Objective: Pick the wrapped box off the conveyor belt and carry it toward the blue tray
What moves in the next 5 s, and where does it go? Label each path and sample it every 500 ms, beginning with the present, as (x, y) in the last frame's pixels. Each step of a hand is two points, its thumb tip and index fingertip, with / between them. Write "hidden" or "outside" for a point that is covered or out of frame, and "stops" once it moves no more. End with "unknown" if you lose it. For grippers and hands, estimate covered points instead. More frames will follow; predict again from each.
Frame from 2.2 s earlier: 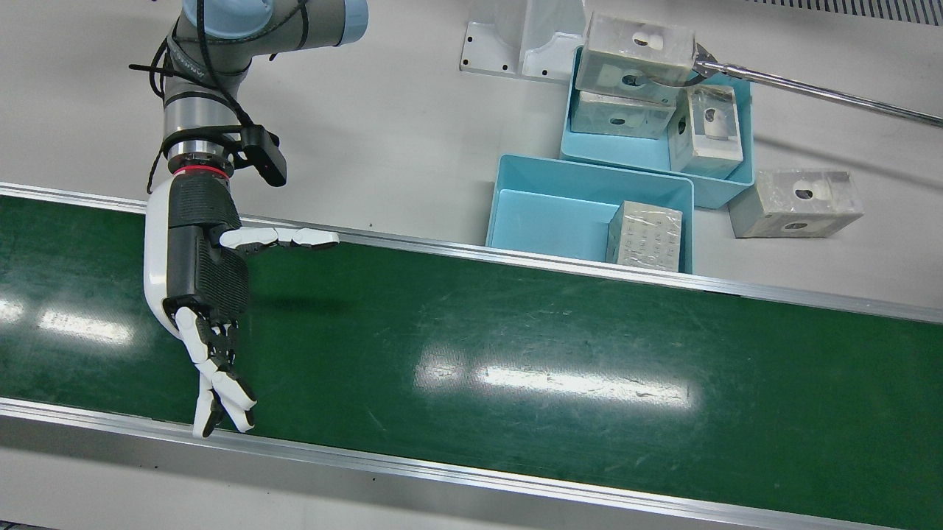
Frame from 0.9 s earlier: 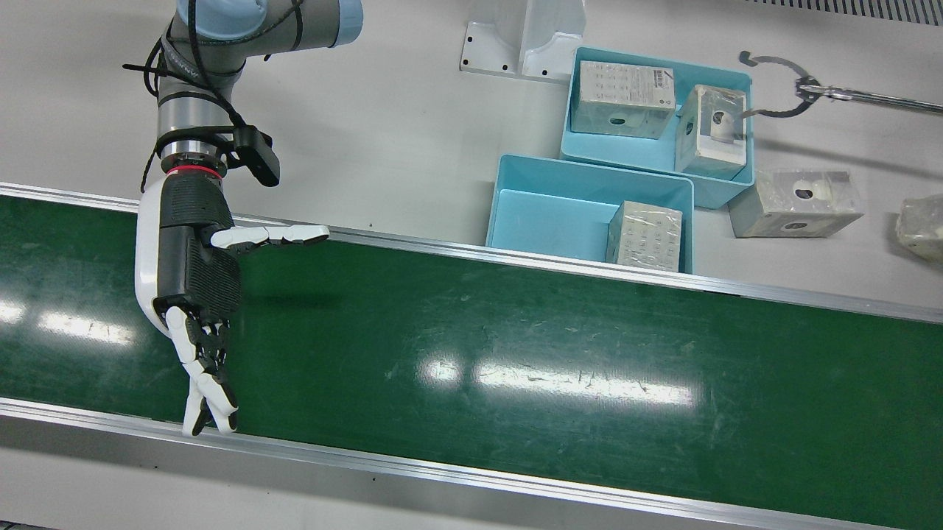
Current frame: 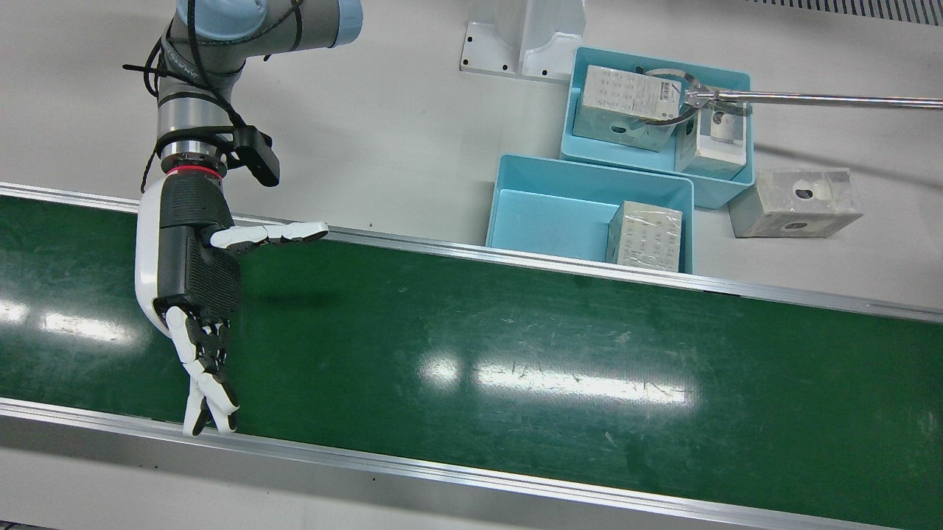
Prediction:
plastic-wrapped white box: hidden hidden hidden (902, 413) (869, 404) (830, 395) (773, 387) (716, 378) (662, 370) (610, 363) (559, 355)
wrapped box with printed label: (628, 107) (743, 115) (859, 122) (924, 127) stops
wrapped box with product picture: (712, 134) (723, 138) (735, 142) (732, 143) (711, 140) (714, 141) (783, 153) (851, 164) (884, 169) stops
wrapped box with product picture: (794, 203) (803, 207) (813, 211) stops
blue plastic tray: (657, 128) (670, 130) (682, 133) (690, 134) (690, 134) (689, 134) (689, 134) (688, 134) (674, 132) (646, 128) (618, 125)
metal reach grabber: (793, 99) (844, 93) (896, 87) (902, 93) (848, 112) (808, 124) (806, 116) (804, 107) (791, 108) (768, 118) (745, 129)
white five-fingered robot hand: (327, 230)/(236, 411) (327, 234)/(233, 412) (326, 238)/(231, 413) (330, 236)/(237, 412) (339, 228)/(254, 408) (345, 223)/(264, 405) (340, 226)/(256, 408) (335, 230)/(247, 410) (331, 231)/(240, 412) (326, 232)/(235, 413) (322, 232)/(230, 415)

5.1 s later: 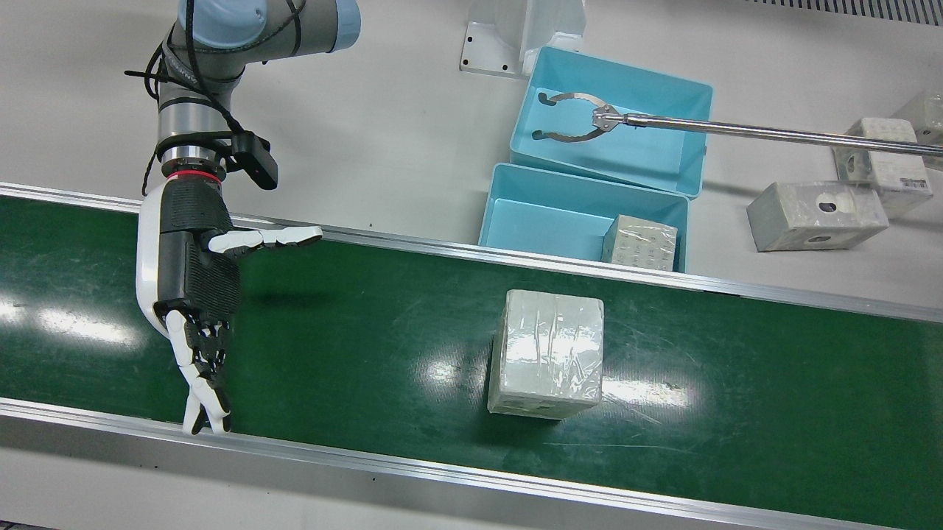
plastic-wrapped white box: (547, 353) (490, 346) (434, 338) (378, 331) (331, 325) (284, 320) (261, 319) (387, 268) (571, 194) (686, 146) (710, 143)
metal reach grabber: (740, 131) (761, 104) (782, 77) (801, 51) (798, 51) stops
white five-fingered robot hand: (321, 233)/(228, 415) (324, 235)/(234, 415) (327, 238)/(239, 415) (329, 240)/(245, 415) (316, 250)/(248, 406) (302, 259)/(252, 397) (295, 265)/(268, 385) (385, 215)/(404, 332) (517, 141)/(590, 262) (635, 102)/(698, 197) (671, 102)/(725, 205)

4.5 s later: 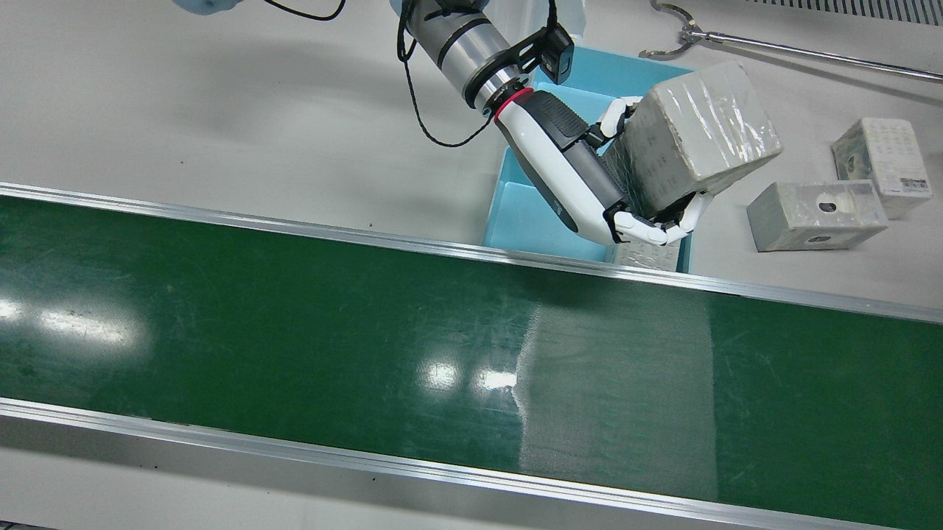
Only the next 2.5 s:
plastic-wrapped white box: (693, 143) (711, 144) (729, 144) (723, 150) (716, 155) (710, 160)
white five-fingered robot hand: (642, 100)/(704, 193) (672, 102)/(727, 206) (701, 104)/(747, 218) (676, 89)/(714, 205) (651, 74)/(681, 193) (628, 60)/(650, 181)

